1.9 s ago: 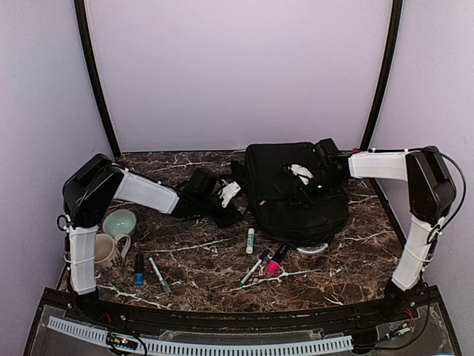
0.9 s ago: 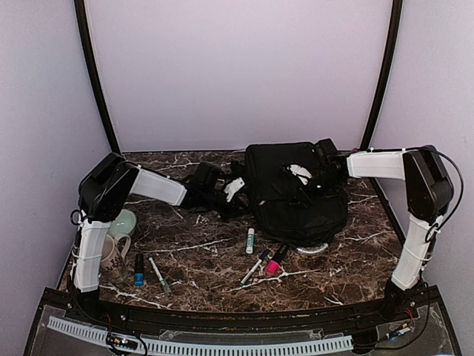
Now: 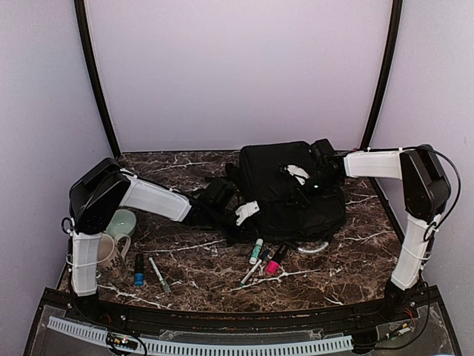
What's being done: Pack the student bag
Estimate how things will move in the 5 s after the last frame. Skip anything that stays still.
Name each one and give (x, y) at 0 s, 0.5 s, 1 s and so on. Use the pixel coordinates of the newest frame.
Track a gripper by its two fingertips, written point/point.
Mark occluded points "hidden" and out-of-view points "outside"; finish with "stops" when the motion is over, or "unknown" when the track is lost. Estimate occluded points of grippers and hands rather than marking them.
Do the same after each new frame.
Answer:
black backpack: (291, 193) (291, 193) (292, 193) (291, 192) (285, 190) (266, 185) (249, 184) (246, 184) (246, 183) (247, 181) (248, 180)
robot's left gripper: (257, 238)/(257, 238) (279, 243)/(279, 244) (277, 244)/(278, 253) (238, 193)/(244, 205) (252, 204)/(259, 214) (268, 219)/(274, 230) (268, 228)/(274, 239) (253, 199)/(258, 219) (259, 210)/(259, 228) (270, 207)/(270, 213) (278, 202)/(279, 204)
robot's right gripper: (286, 205)/(293, 198) (286, 205)/(292, 197) (311, 196)/(321, 186) (336, 214)/(349, 202) (328, 206)/(340, 195) (307, 193)/(317, 181) (286, 186)/(296, 173) (299, 173)/(312, 159) (310, 208)/(324, 193) (308, 210)/(319, 198) (312, 206)/(319, 199)

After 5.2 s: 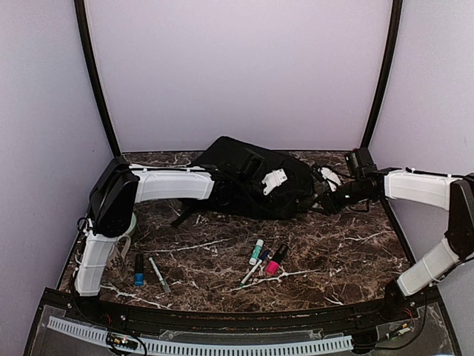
black backpack: (249, 179) (249, 179) (249, 179) (249, 179) (249, 179) (250, 180) (249, 182) (245, 184) (239, 185) stops
robot's left gripper: (280, 201)/(280, 202) (280, 201)/(281, 202) (280, 201)/(281, 202) (280, 201)/(281, 202) (281, 201)/(281, 202) (281, 201)/(281, 203) (278, 215)/(278, 216) (257, 215)/(258, 216) (238, 212)/(242, 226) (274, 200)/(281, 214) (274, 212)/(281, 223)
robot's right gripper: (309, 207)/(317, 201) (294, 210)/(302, 203) (293, 207)/(297, 203) (296, 205)/(299, 202) (295, 205)/(296, 204) (299, 207)/(299, 207) (312, 214)/(312, 214) (309, 213)/(309, 213) (307, 205)/(308, 205) (302, 210)/(308, 203) (295, 214)/(299, 208)

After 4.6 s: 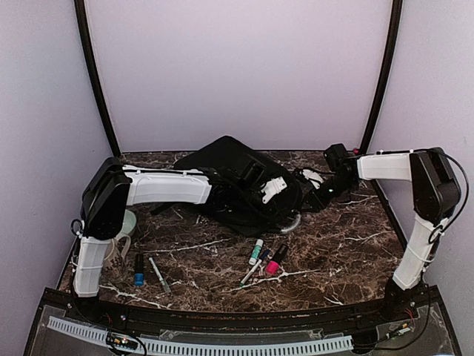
white and green glue stick: (256, 251) (256, 251) (256, 251) (256, 251) (255, 252) (251, 256) (248, 256) stops
robot's left gripper: (274, 207)/(281, 220) (275, 213)/(280, 222) (276, 215)/(280, 221) (271, 216)/(278, 226) (276, 217)/(277, 218) (268, 220)/(269, 220) (268, 219)/(268, 220) (268, 219)/(268, 219) (266, 210)/(275, 224) (273, 206)/(281, 218) (265, 216)/(272, 228)
robot's right gripper: (300, 209)/(306, 202) (295, 213)/(299, 208) (295, 217)/(297, 213) (298, 217)/(300, 214) (303, 209)/(305, 206) (290, 189)/(295, 186) (283, 195)/(289, 195) (281, 195)/(293, 196) (285, 187)/(285, 188) stops

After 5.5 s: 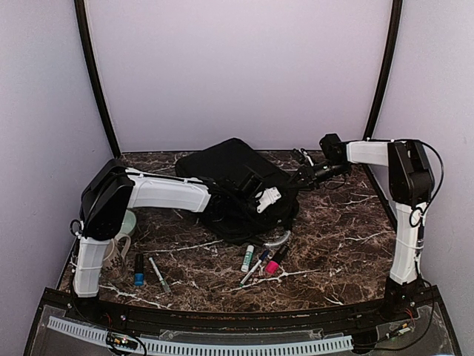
white and green glue stick: (247, 258) (248, 258) (248, 258) (248, 258) (248, 258) (248, 258) (244, 259) (233, 260) (223, 260) stops
robot's left gripper: (268, 220)/(268, 221) (277, 218)/(278, 218) (285, 207)/(286, 207) (287, 203)/(287, 204) (287, 202)/(287, 202) (280, 211)/(281, 212) (265, 219)/(265, 220) (252, 208)/(259, 221) (276, 204)/(285, 217) (278, 210)/(279, 211) (273, 216)/(274, 217)
robot's right gripper: (287, 186)/(288, 188) (316, 169)/(325, 165) (297, 208)/(303, 202) (290, 211)/(295, 207) (292, 205)/(292, 204) (302, 209)/(302, 209) (305, 208)/(305, 207) (295, 208)/(295, 208) (289, 211)/(289, 210) (288, 212)/(288, 212) (286, 206)/(286, 206)

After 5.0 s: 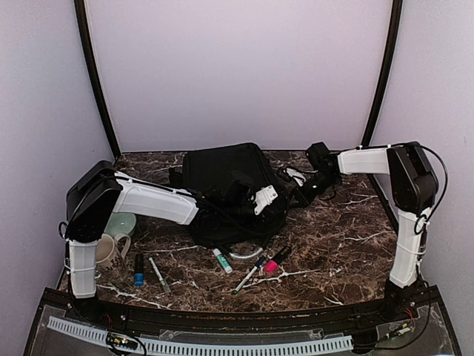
black backpack: (233, 195) (231, 194) (230, 194) (230, 194) (230, 194) (239, 191) (254, 188) (260, 188) stops
robot's left gripper: (273, 216)/(274, 217) (270, 214)/(271, 215) (251, 178)/(263, 193) (186, 170)/(205, 174) (172, 195)/(190, 191) (198, 195)/(211, 191) (218, 189)/(231, 186) (207, 169)/(223, 170) (208, 174)/(221, 185) (203, 181)/(216, 193) (201, 177)/(214, 190)
robot's right gripper: (286, 206)/(286, 206) (281, 201)/(281, 200) (293, 185)/(300, 180) (276, 186)/(283, 183) (270, 198)/(275, 198) (279, 198)/(281, 198) (295, 194)/(300, 194) (308, 179)/(314, 176) (296, 232)/(296, 219) (279, 264)/(275, 250) (280, 268)/(275, 255)

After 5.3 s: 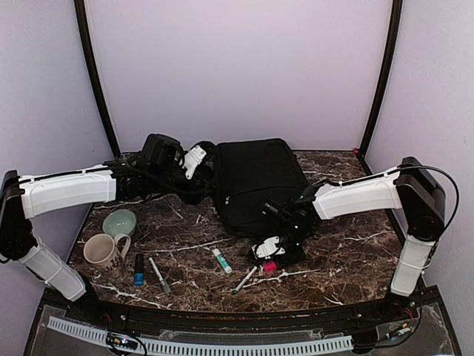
black backpack: (261, 188) (261, 188) (261, 188) (261, 188) (265, 192) (267, 197) (268, 200) stops
black highlighter with pink cap: (278, 260) (300, 238) (316, 224) (316, 217) (303, 198) (284, 196) (273, 194) (276, 196) (275, 199) hidden hidden
robot's left gripper: (201, 177)/(214, 190) (224, 179)/(236, 192) (246, 185)/(255, 199) (251, 178)/(251, 179) (257, 179)/(258, 180) (261, 181)/(262, 182) (261, 176)/(262, 177) (258, 183)/(259, 184) (258, 186)/(259, 186) (252, 184)/(258, 192) (274, 198)/(278, 206)
robot's right gripper: (280, 268)/(276, 259) (293, 248)/(291, 239) (317, 231)/(318, 223) (314, 225)/(315, 217) (299, 203)/(300, 194) (281, 206)/(282, 198) (277, 193)/(280, 176) (287, 198)/(294, 178) (282, 194)/(289, 176) (281, 180)/(282, 178) (280, 180)/(281, 179)

